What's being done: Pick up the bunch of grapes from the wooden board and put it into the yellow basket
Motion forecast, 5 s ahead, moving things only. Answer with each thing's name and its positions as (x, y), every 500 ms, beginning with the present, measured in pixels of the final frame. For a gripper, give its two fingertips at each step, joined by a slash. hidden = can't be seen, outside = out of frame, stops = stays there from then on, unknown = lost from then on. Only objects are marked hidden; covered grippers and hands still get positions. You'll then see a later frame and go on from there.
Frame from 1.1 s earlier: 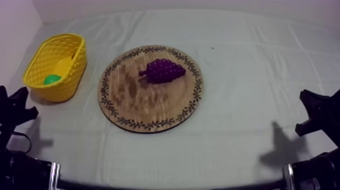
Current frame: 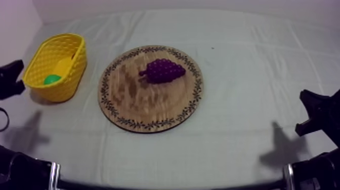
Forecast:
purple bunch of grapes: (163, 71) (163, 71) (163, 71) (163, 71) (163, 71) (163, 71) (163, 71) (163, 71) (160, 69) (145, 57) (89, 50)
robot's left gripper: (24, 66)/(24, 66) (26, 21)/(26, 21) outside (112, 0)/(112, 0) (137, 30)/(139, 33) (128, 31)/(150, 66) (140, 42)/(157, 75) (150, 52)/(165, 80) (156, 62)/(166, 80) (135, 51)/(147, 67) (65, 37)/(85, 41)

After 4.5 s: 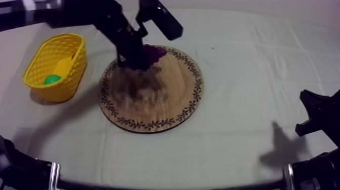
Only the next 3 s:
purple bunch of grapes: (145, 57) (89, 50) (59, 55) (64, 67) stops
robot's left gripper: (135, 51)/(147, 67) (65, 37)/(85, 41) (41, 57)/(61, 57) (31, 48)/(58, 43) (26, 29)/(31, 27) (26, 73)/(26, 73) (30, 92)/(30, 92)

